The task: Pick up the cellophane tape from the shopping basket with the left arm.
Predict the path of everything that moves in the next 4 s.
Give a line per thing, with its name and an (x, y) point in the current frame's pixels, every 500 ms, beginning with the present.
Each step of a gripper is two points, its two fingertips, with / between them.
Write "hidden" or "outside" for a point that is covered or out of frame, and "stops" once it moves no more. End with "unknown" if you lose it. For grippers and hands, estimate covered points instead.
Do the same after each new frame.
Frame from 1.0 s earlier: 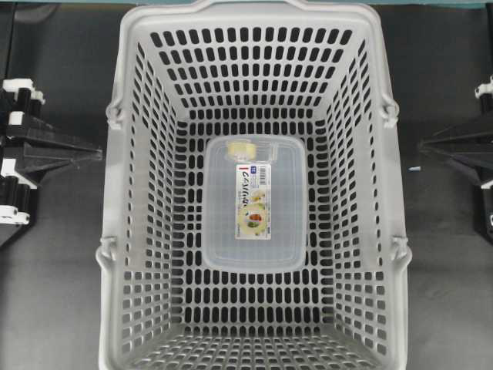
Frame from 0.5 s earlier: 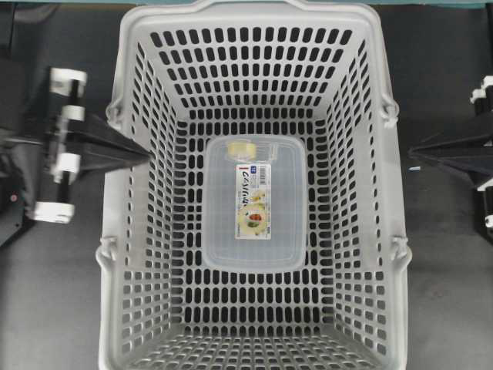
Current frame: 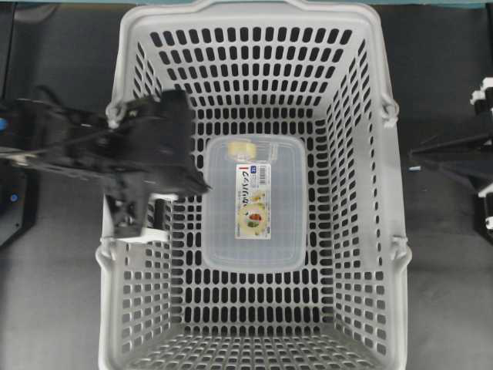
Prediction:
yellowish cellophane tape roll: (253, 219) (253, 219) (253, 219) (252, 217) (252, 214) (253, 208) (260, 197) stops
robot's left gripper: (206, 185)/(205, 191) (239, 188)/(238, 203) (269, 190)/(263, 246) (257, 196)/(251, 250) (257, 207)/(253, 238) (257, 195)/(253, 230) (262, 177)/(258, 217) stops
robot's right gripper: (426, 164)/(424, 145) (429, 187)/(424, 122) (433, 186)/(428, 120) (435, 185)/(430, 120) stops

